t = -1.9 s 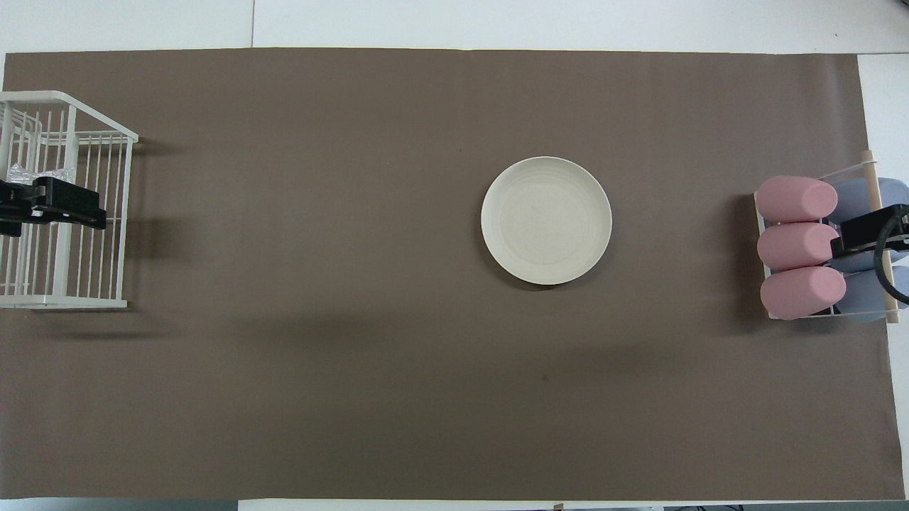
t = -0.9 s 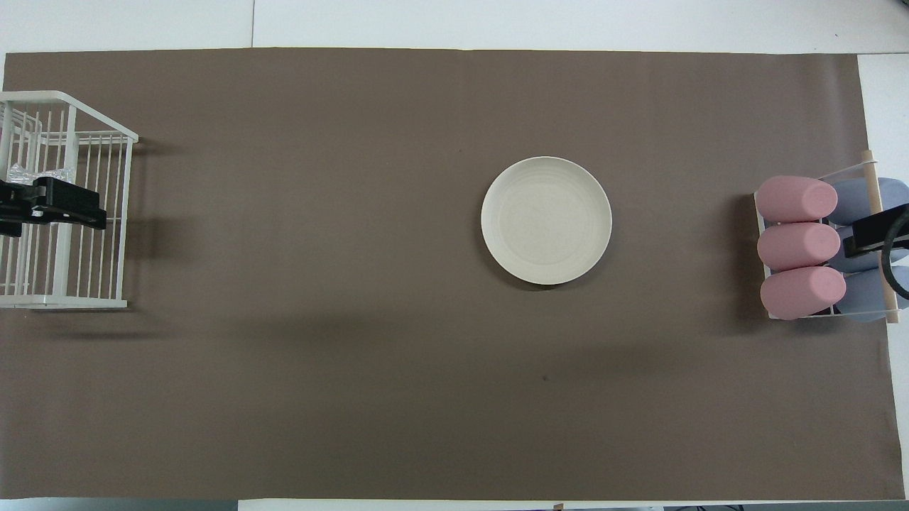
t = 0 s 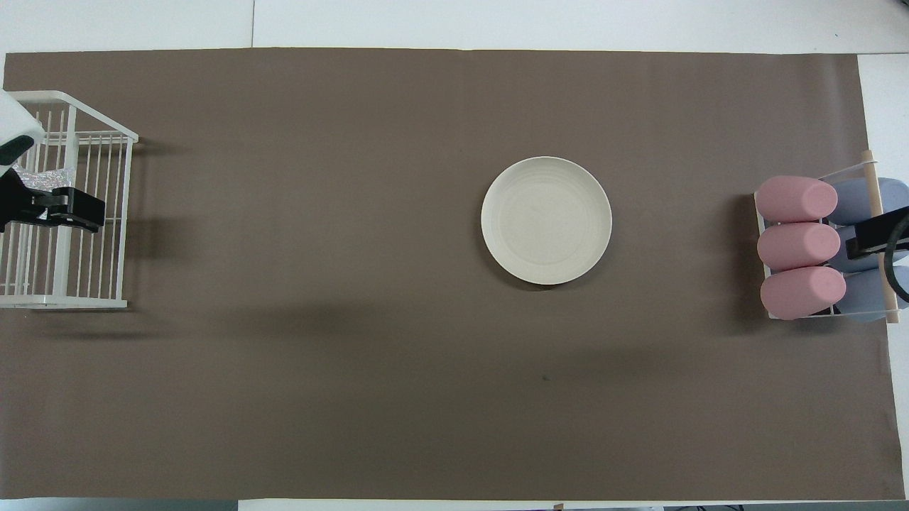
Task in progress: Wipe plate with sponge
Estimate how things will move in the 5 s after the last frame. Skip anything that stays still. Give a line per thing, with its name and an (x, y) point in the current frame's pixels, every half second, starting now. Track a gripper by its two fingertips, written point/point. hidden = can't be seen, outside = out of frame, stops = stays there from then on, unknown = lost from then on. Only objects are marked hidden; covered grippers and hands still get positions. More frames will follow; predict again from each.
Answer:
silver mesh sponge: (38, 182) hidden hidden hidden hidden hidden (57, 206) (167, 201) (255, 191) (348, 224) (404, 263)
robot's left gripper: (86, 223)/outside (111, 217)/(29, 206) (101, 197)/(26, 179) (79, 188)/(13, 171) (49, 183)/(39, 181) (44, 179)/(41, 178) (64, 176)/(60, 176) (169, 181)/(166, 182) (221, 151)/(220, 153) (321, 203)/(321, 205) (376, 247)/(375, 248)
robot's right gripper: outside/(855, 248) outside/(853, 232) outside/(857, 217) (900, 287)/(849, 214) (845, 293)/(817, 212) (808, 299)/(786, 217) (765, 311)/(744, 228) (757, 319)/(735, 234) (752, 322)/(729, 238) (707, 310)/(689, 225) (593, 306)/(589, 221)

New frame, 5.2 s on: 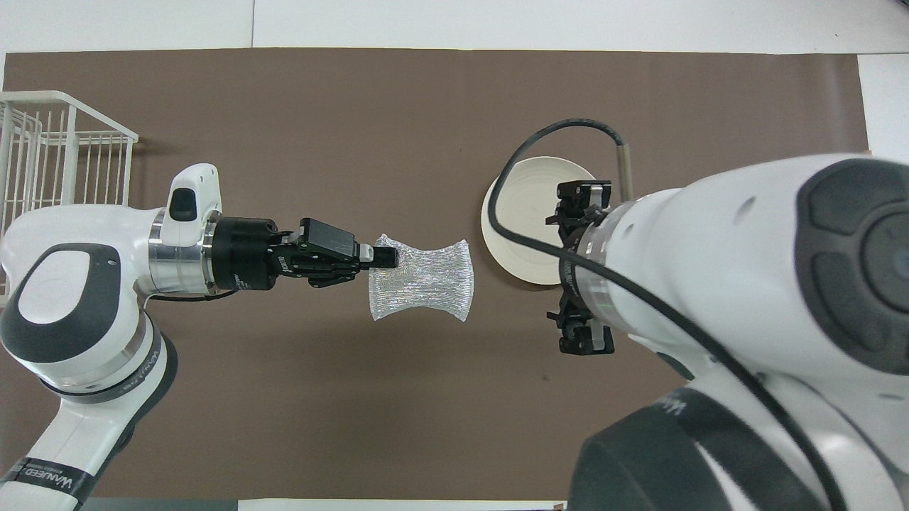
silver mesh sponge: (420, 280) (458, 288) (456, 287) (456, 287) (453, 288) (445, 289) (447, 288) (466, 289) (523, 258) (535, 248) (538, 244)
robot's left gripper: (408, 259)/(407, 261) (429, 264)/(429, 266) (429, 264)/(429, 266) (429, 265)/(429, 266) (429, 266)/(428, 267) (429, 270)/(429, 271) (432, 268)/(428, 278) (418, 270)/(404, 291) (354, 270)/(330, 284) (320, 271)/(285, 279) (310, 273)/(273, 279)
robot's right gripper: (540, 314)/(537, 231) (515, 328)/(510, 249) (483, 330)/(478, 256) (471, 325)/(468, 250) (463, 320)/(461, 253) (461, 291)/(460, 277) (463, 285)/(463, 279) (480, 284)/(479, 278) (539, 246)/(538, 241) (541, 238)/(539, 233) (545, 235)/(543, 231)

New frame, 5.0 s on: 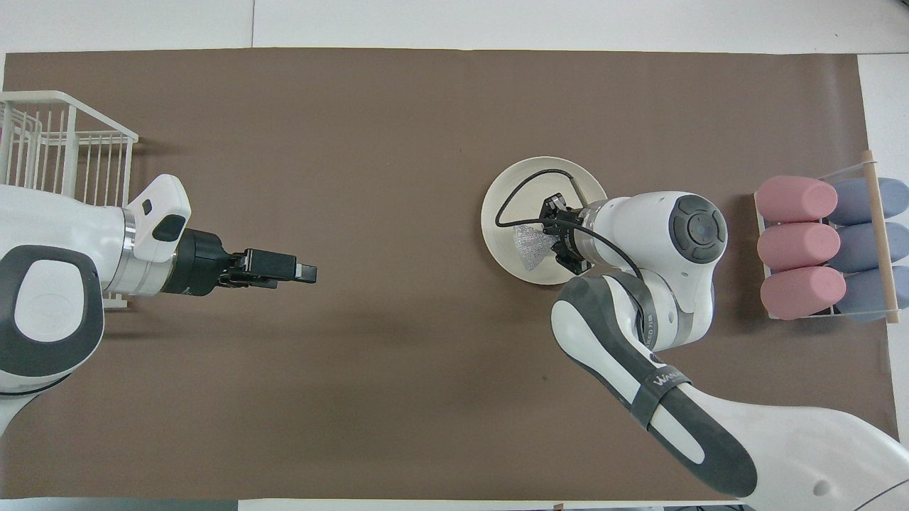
silver mesh sponge: (538, 244) (533, 241) (522, 239) (521, 241) (540, 233) (549, 228) (501, 244) (528, 230) (537, 228) (508, 243) (516, 246)
robot's left gripper: (310, 273)/(273, 279) (309, 272)/(273, 279) (308, 270)/(272, 278) (304, 264)/(268, 272) (302, 261)/(266, 270) (301, 255)/(264, 265) stops
robot's right gripper: (544, 236)/(543, 232) (539, 233)/(537, 229) (539, 242)/(526, 212) (534, 238)/(527, 222) (557, 219)/(554, 214) (524, 233)/(522, 228) (508, 241)/(506, 236) (550, 220)/(548, 215) (549, 221)/(547, 216) (520, 238)/(518, 233) (536, 238)/(533, 231)

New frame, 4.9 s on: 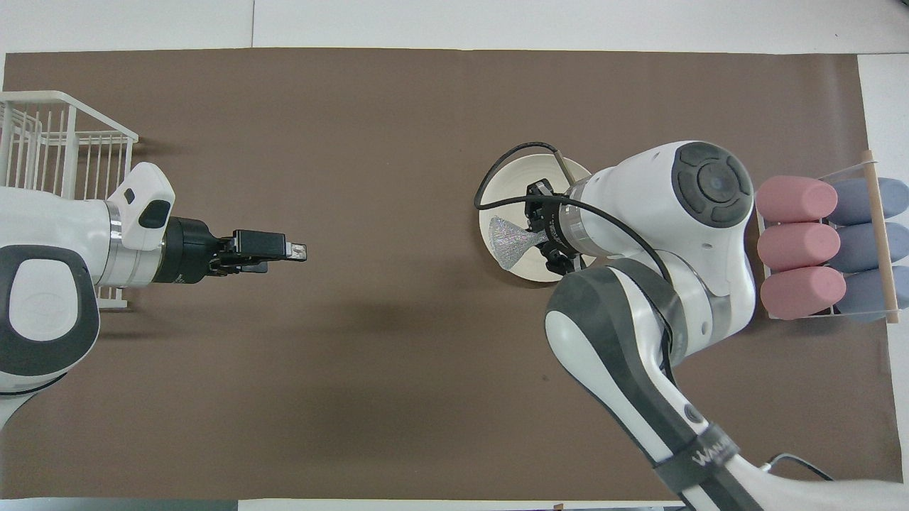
silver mesh sponge: (516, 241) (523, 283) (482, 308) (468, 313) (467, 314) (467, 311) (472, 308) (439, 294) (359, 274) (274, 263) (158, 260)
robot's left gripper: (300, 251)/(263, 263) (333, 244)/(312, 267) (352, 238)/(344, 269) (414, 270)/(400, 298) (448, 289)/(431, 309) (459, 304)/(456, 307) (456, 303)/(455, 304) (412, 288)/(411, 290) (331, 266)/(330, 267) (256, 254)/(254, 255) (139, 244)/(136, 245)
robot's right gripper: (531, 237)/(528, 231) (555, 278)/(552, 269) (503, 314)/(501, 305) (499, 315)/(497, 306) (500, 315)/(498, 306) (500, 314)/(498, 305) (513, 319)/(502, 286) (641, 301)/(583, 244) (777, 253)/(699, 231) (807, 235)/(728, 233) (849, 205)/(770, 213)

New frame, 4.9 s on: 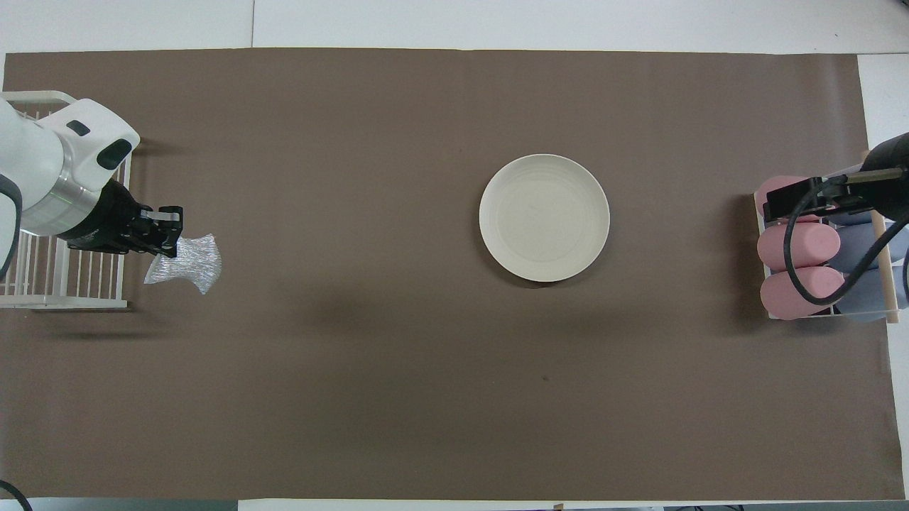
silver mesh sponge: (185, 264) (87, 247) hidden hidden hidden hidden hidden (40, 223) stops
robot's left gripper: (172, 250)/(169, 251) (60, 224)/(55, 224) (6, 202)/(2, 201) (22, 215)/(18, 215) (39, 216)/(35, 215) (74, 214)/(15, 210) (92, 217)/(17, 210) (77, 205)/outside (95, 210)/(13, 228) (135, 219)/(57, 236) (129, 219)/(48, 231)
robot's right gripper: (848, 203)/(770, 211) (859, 217)/(780, 224) (870, 229)/(790, 234) (895, 233)/(816, 235) (897, 236)/(818, 239) (896, 237)/(817, 239) (896, 236)/(817, 239) (894, 236)/(815, 239) stops

